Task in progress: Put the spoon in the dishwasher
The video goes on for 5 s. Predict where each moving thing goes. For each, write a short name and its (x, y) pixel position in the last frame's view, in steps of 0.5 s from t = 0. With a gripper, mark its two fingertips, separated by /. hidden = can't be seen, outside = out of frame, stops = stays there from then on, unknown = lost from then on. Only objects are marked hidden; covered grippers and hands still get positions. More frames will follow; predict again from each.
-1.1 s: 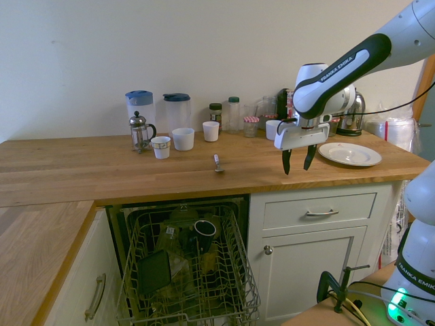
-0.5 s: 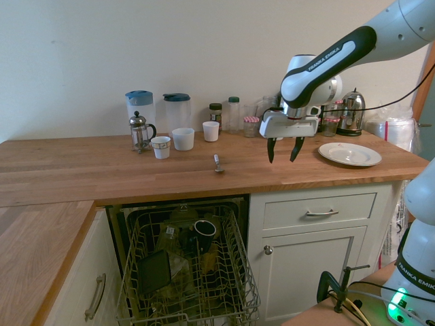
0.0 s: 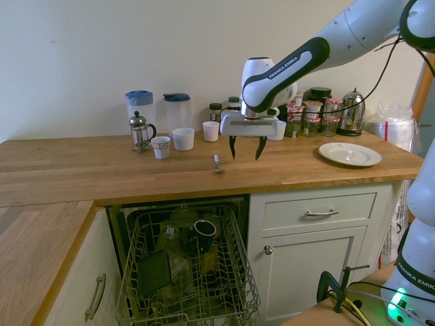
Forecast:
metal spoon with white handle: (218, 164) (218, 164) (218, 164) (218, 164) (219, 164) (227, 164) (239, 163) (240, 179) (235, 206) (230, 234) (224, 258)
robot gripper: (234, 160)/(256, 160) (217, 162)/(239, 163) (210, 166)/(230, 167) (209, 167)/(226, 168) (215, 167)/(223, 167) (226, 168)/(229, 168) (238, 166)/(240, 166) (239, 181)/(242, 181) (233, 209)/(237, 208) (228, 236)/(233, 235) (222, 260)/(227, 260)

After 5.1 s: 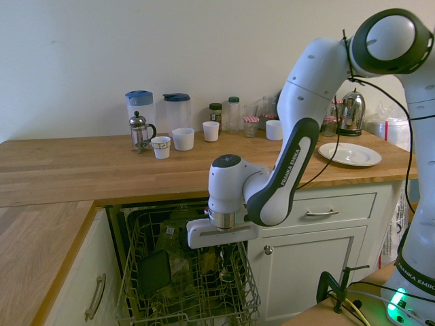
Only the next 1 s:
metal spoon with white handle: (223, 264) (217, 271) (209, 287)
robot gripper: (220, 266)/(225, 266) (215, 272)/(220, 272) (211, 273)/(223, 271)

